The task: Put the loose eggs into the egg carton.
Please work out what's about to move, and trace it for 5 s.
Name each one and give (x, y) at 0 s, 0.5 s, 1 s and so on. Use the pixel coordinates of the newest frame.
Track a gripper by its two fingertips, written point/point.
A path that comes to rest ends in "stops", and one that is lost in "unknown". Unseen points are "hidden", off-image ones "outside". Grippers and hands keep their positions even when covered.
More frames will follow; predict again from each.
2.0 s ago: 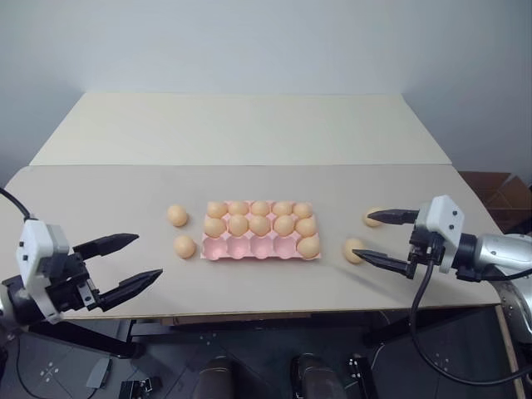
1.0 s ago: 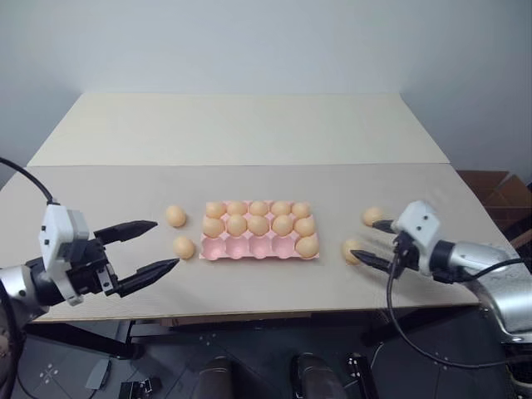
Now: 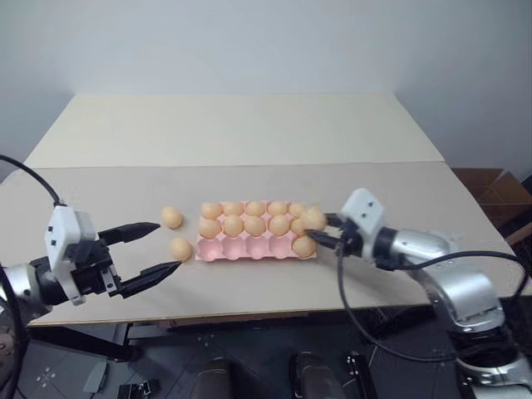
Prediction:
brown egg: (313, 220) (282, 245) stops
brown egg: (369, 215) (372, 215) (373, 216) (372, 215) (372, 215) (373, 214) (278, 216) (263, 241) (257, 246) stops
left gripper: (160, 225)/(182, 262) (163, 225)/(184, 263) (127, 232)/(150, 263) (115, 238)/(140, 266) (132, 230)/(155, 259) (133, 230)/(155, 259) (137, 229)/(160, 259) (139, 231)/(162, 261) (136, 235)/(158, 265) (145, 235)/(166, 262) (164, 234)/(186, 254)
right gripper: (320, 216)/(305, 232) (293, 224)/(274, 255) (376, 218)/(356, 250) (407, 234)/(385, 262) (386, 208)/(362, 219) (375, 204)/(357, 215) (284, 205)/(264, 224) (277, 196)/(255, 223) (348, 215)/(332, 248) (365, 221)/(351, 254) (359, 218)/(343, 252)

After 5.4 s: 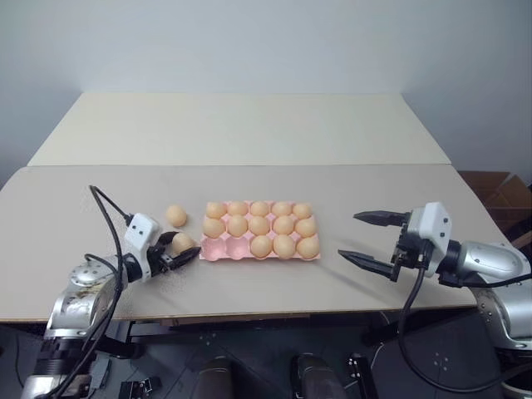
brown egg: (184, 244) (198, 244) (220, 246) (234, 248) stops
brown egg: (176, 215) (174, 216) (173, 217) (173, 217) (179, 214) (179, 214) (182, 217) (196, 231) (210, 244) stops
left gripper: (180, 234)/(201, 249) (182, 224)/(204, 241) (190, 211)/(212, 235) (155, 214)/(180, 239) (105, 239)/(134, 259) (139, 206)/(168, 219) (172, 199)/(197, 210) (195, 207)/(215, 225) (217, 215)/(233, 240) (202, 220)/(220, 247) (170, 226)/(191, 252)

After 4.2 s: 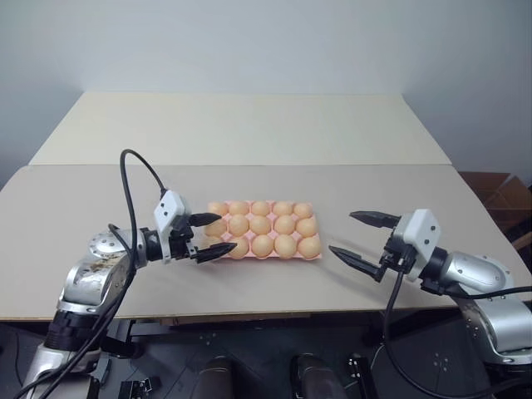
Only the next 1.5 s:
left gripper: (222, 217)/(237, 244) (189, 223)/(208, 249) (157, 228)/(179, 253) (137, 231)/(163, 255)
right gripper: (349, 214)/(328, 246) (353, 211)/(333, 244) (357, 208)/(338, 242) (359, 209)/(342, 242)

